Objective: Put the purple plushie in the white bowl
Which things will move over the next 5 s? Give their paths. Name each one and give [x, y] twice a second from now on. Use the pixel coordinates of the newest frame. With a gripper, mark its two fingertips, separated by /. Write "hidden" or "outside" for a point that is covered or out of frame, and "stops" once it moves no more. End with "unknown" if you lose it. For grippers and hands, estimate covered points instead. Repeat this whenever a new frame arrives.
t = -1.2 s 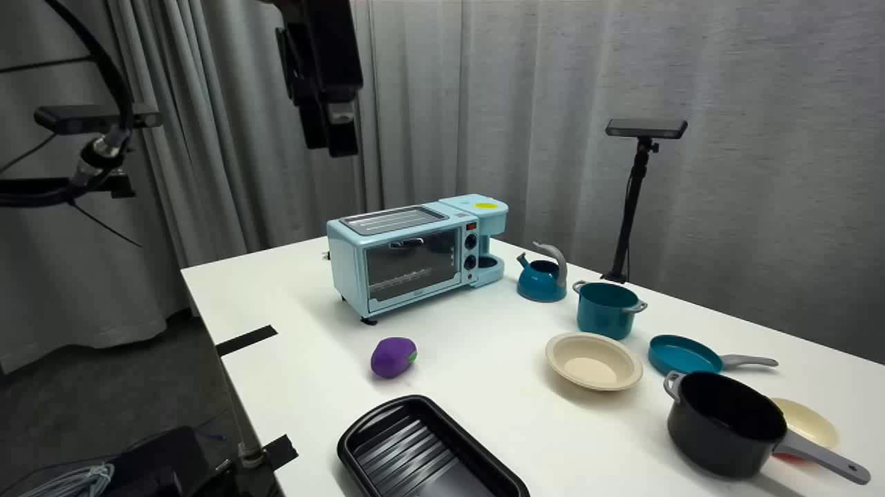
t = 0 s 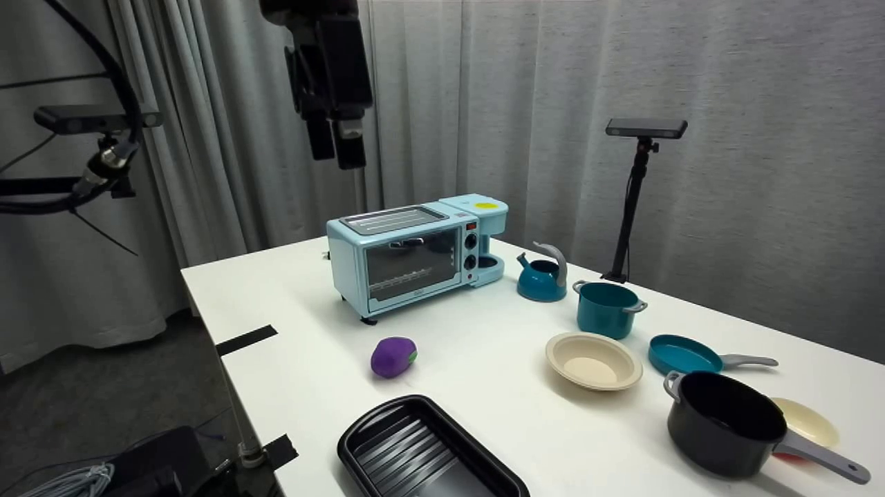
purple eggplant plushie: [393, 356] [393, 356] [393, 356] [393, 356] [393, 356] [393, 356] [399, 351] [429, 309] [476, 274] [536, 278] [579, 306]
gripper: [354, 166]/[328, 159] [376, 208]/[346, 198] [399, 258]/[369, 242] [403, 298]/[375, 279] [381, 335]/[356, 316] [394, 353]/[369, 336] [405, 359]/[388, 348] [425, 321]/[418, 317] [476, 270]/[470, 267] [540, 278]/[534, 275] [580, 308]/[574, 304]

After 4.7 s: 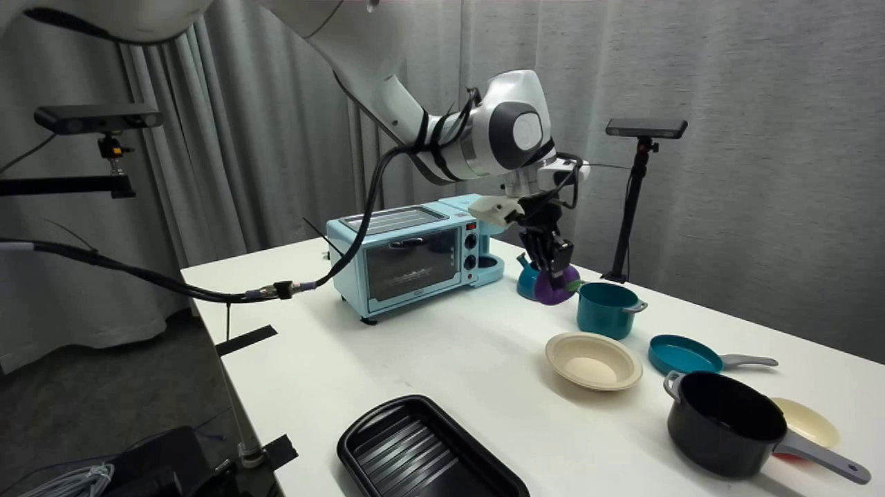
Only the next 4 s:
purple eggplant plushie: [556, 284] [586, 317] [592, 344] [588, 360] stops
gripper: [557, 287]/[551, 283] [589, 318]/[583, 314] [592, 347]/[586, 343] [592, 365]/[581, 358] [602, 342]/[577, 327] [616, 296]/[589, 283] [628, 280]/[599, 268] stops

